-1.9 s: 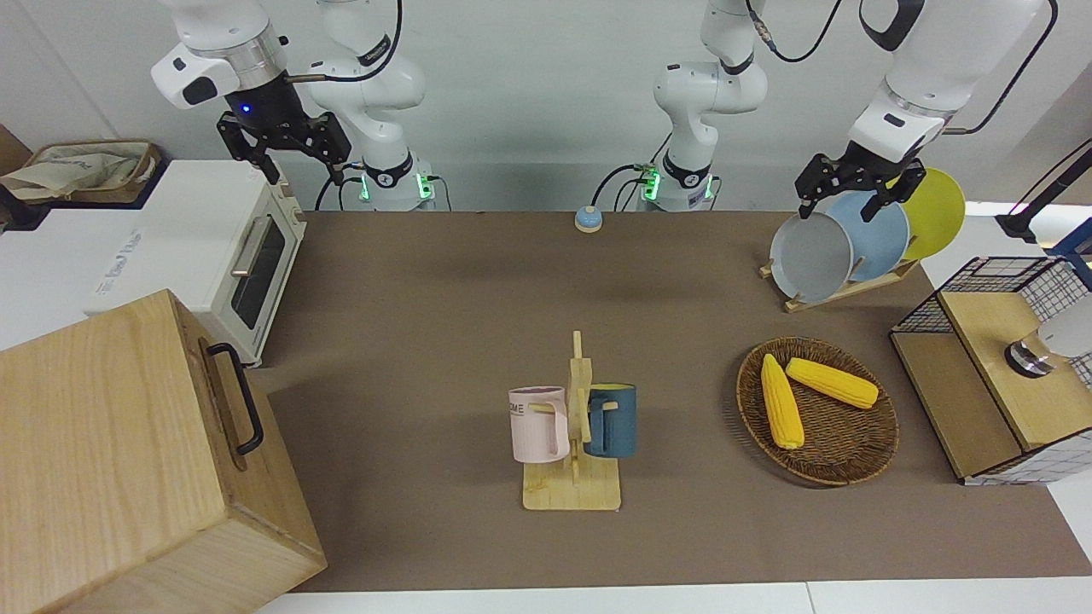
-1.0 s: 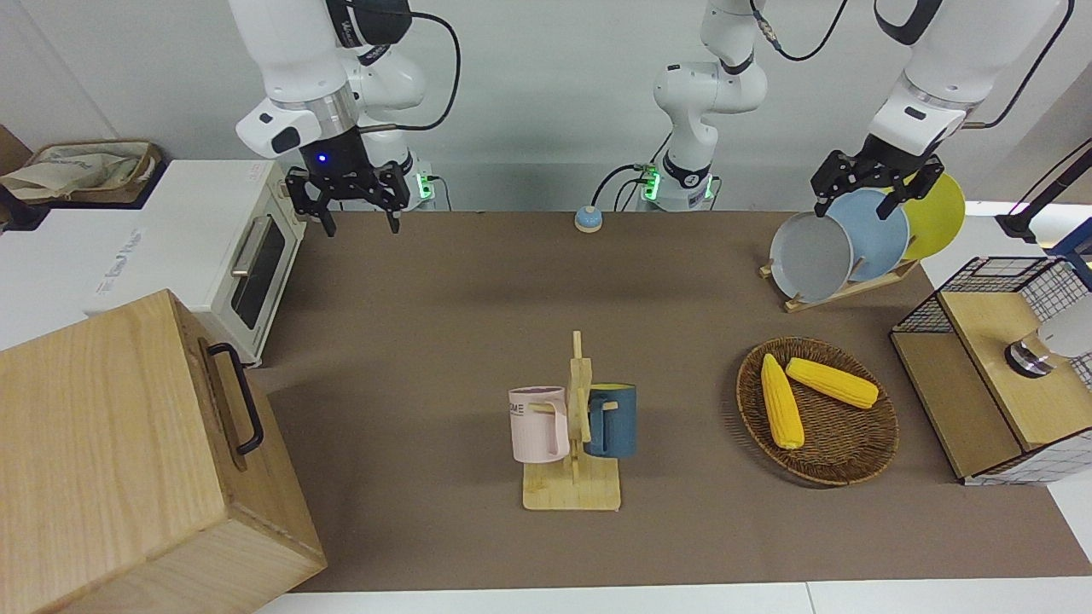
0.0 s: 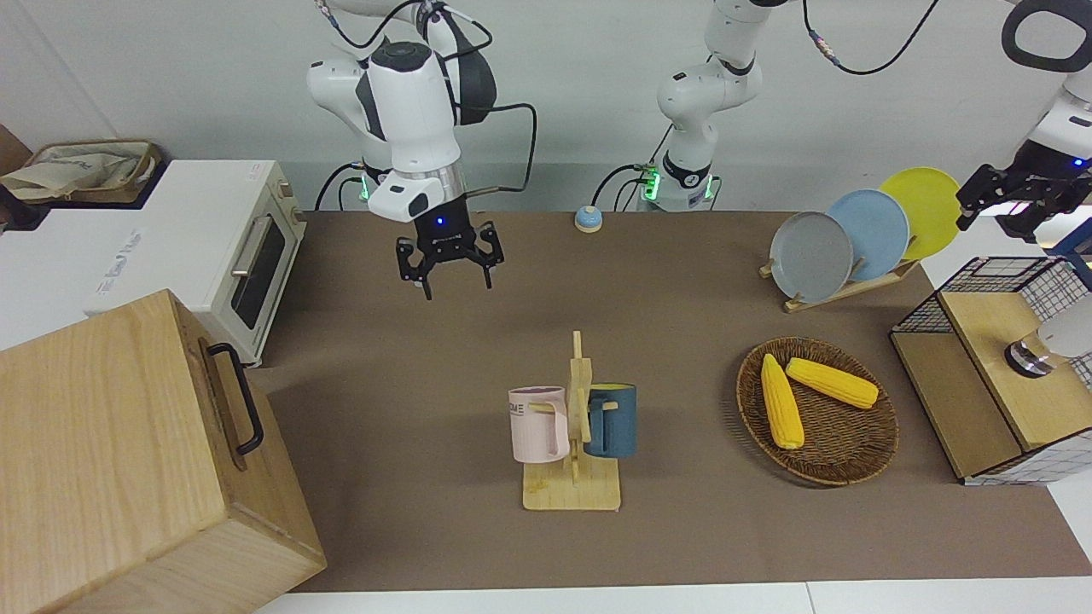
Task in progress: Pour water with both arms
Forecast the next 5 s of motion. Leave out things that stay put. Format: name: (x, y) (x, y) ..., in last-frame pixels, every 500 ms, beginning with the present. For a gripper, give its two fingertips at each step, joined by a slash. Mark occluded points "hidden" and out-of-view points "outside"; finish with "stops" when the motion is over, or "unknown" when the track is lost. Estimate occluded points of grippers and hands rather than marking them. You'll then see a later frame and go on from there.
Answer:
pink mug: (539, 425) (539, 425) (539, 425) (539, 425) (539, 425) (539, 424) (535, 426) (511, 427) (474, 426) (485, 384) (496, 341)
white bottle with silver cap: (1061, 336) (1061, 336) (1061, 336) (1061, 336) (1061, 336) (1062, 337) (1063, 338) (1066, 326) (1070, 305) (1009, 278) (948, 251)
left gripper: (428, 298)/(490, 288) (450, 336)/(511, 322) (472, 374)/(533, 355) (475, 396)/(536, 378) (489, 413)/(532, 391) (504, 418)/(520, 402) (502, 421)/(510, 409) (478, 421)/(484, 410) (442, 418)/(447, 409) (456, 375)/(463, 367) (470, 332)/(480, 324)
right gripper: (961, 227)/(1025, 237) (1000, 247)/(1055, 255) (1039, 267)/(1085, 274) (1050, 304)/(1090, 301) (1051, 330)/(1090, 322) (1049, 343)/(1087, 332) (1050, 346)/(1086, 334) (1059, 333)/(1088, 323) (1073, 310)/(1090, 304) (999, 287)/(1027, 280) (924, 263)/(963, 256)

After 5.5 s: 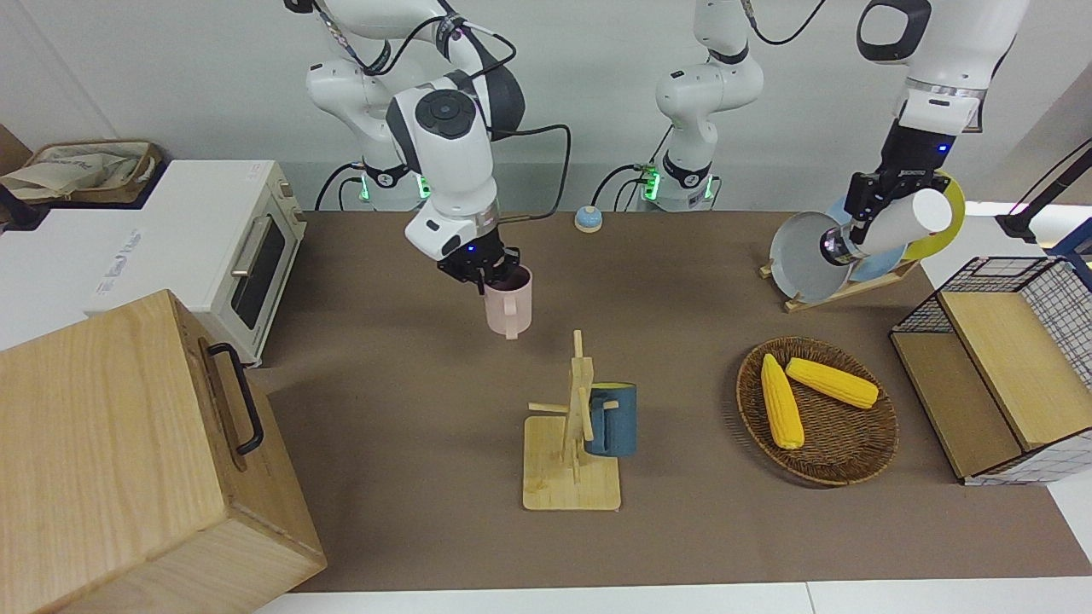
pink mug: (507, 302) (600, 301) (647, 312) stops
white bottle with silver cap: (891, 225) (831, 222) (807, 223) (807, 223) (773, 227) (722, 232) (696, 231) (673, 230) (662, 235) stops
left gripper: (483, 292)/(495, 285) (580, 287)/(593, 284) (625, 297)/(636, 293) (609, 274)/(652, 278) (512, 253)/(570, 258) (372, 235)/(436, 236) (294, 210)/(362, 212) (259, 196)/(329, 197) (267, 197)/(335, 197) (273, 200)/(341, 200) (278, 201)/(346, 200)
right gripper: (855, 241)/(904, 234) (800, 235)/(850, 229) (778, 235)/(826, 230) (778, 235)/(826, 230) (746, 237)/(792, 232) (698, 239)/(742, 235) (673, 236)/(719, 235) (651, 233)/(697, 234) (640, 234)/(686, 238) stops

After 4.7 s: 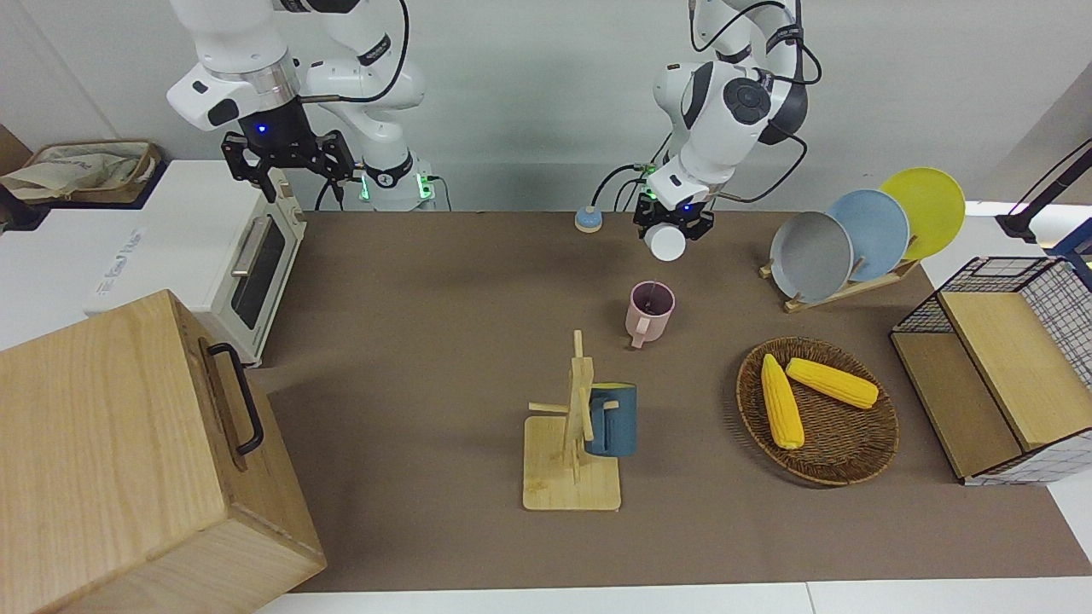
white bottle with silver cap: (664, 241) (667, 241) (669, 242) (669, 242) (668, 242) (667, 242) (666, 244) (664, 245) (667, 244) (670, 244) (716, 256)
right gripper: (642, 235)/(688, 242) (645, 235)/(689, 242) (647, 235)/(691, 242) (647, 235)/(691, 242) (646, 235)/(690, 242) (645, 235)/(689, 242) (643, 237)/(688, 244) (643, 238)/(688, 245) (644, 239)/(689, 244) (646, 243)/(692, 245) (691, 263)/(737, 260)

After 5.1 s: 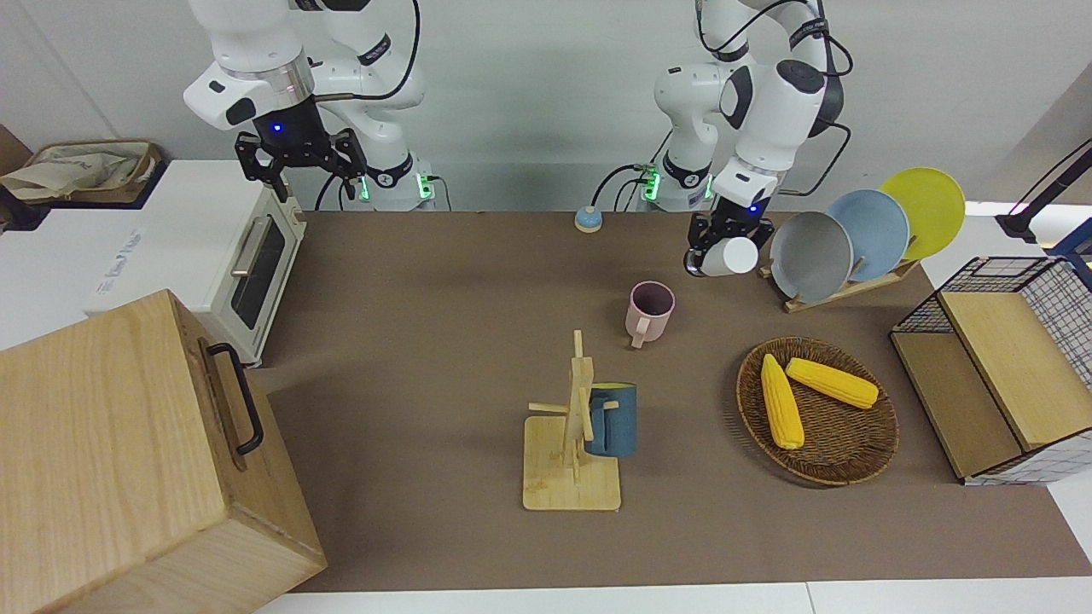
white bottle with silver cap: (723, 258) (823, 254) (932, 239) (1017, 266) (1068, 295) (1074, 311) (1070, 320) (1060, 327) stops
right gripper: (698, 266)/(744, 263) (791, 269)/(840, 259) (895, 261)/(946, 246) (998, 279)/(1037, 267) (1065, 301)/(1090, 291) (1071, 315)/(1090, 306) (1064, 325)/(1089, 316) (1047, 336)/(1085, 325) (1041, 329)/(1088, 319) (1033, 320)/(1089, 312) (1005, 282)/(1067, 279)

